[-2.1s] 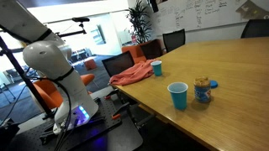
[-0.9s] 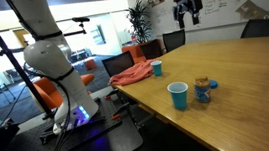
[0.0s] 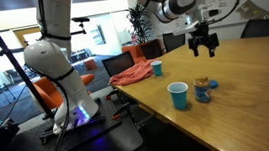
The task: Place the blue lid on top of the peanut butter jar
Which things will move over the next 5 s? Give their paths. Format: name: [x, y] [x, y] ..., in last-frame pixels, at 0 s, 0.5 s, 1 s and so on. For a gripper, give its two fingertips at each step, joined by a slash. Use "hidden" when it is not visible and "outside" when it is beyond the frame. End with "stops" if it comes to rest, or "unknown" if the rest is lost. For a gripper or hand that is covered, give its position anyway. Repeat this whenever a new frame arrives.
blue lid: [211, 84] [211, 84] [211, 84] [211, 84] [211, 84] [211, 84] [212, 84] [213, 80] [214, 73] [207, 64] [198, 66]
gripper: [212, 57]/[197, 56] [213, 55]/[198, 55] [211, 68]/[198, 65] [213, 77]/[200, 72] [215, 81]/[202, 77] [217, 83]/[204, 79] [219, 84]/[205, 81] [218, 85]/[207, 83] [222, 73]/[210, 72] [212, 63]/[201, 62] [205, 67]/[194, 66]

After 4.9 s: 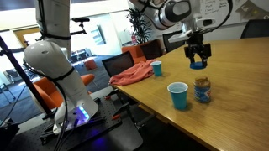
blue lid: [198, 65] [199, 72] [201, 74] [202, 77] [203, 77] [202, 77] stops
gripper: [205, 66]/[194, 65] [206, 72]/[195, 71] [208, 75]/[198, 73] [208, 79]/[197, 76] [210, 78]/[199, 76] [209, 79]/[199, 75] [208, 79]/[198, 75] [205, 79]/[196, 75] [206, 79]/[196, 75] [206, 79]/[196, 75] [206, 77]/[196, 73]

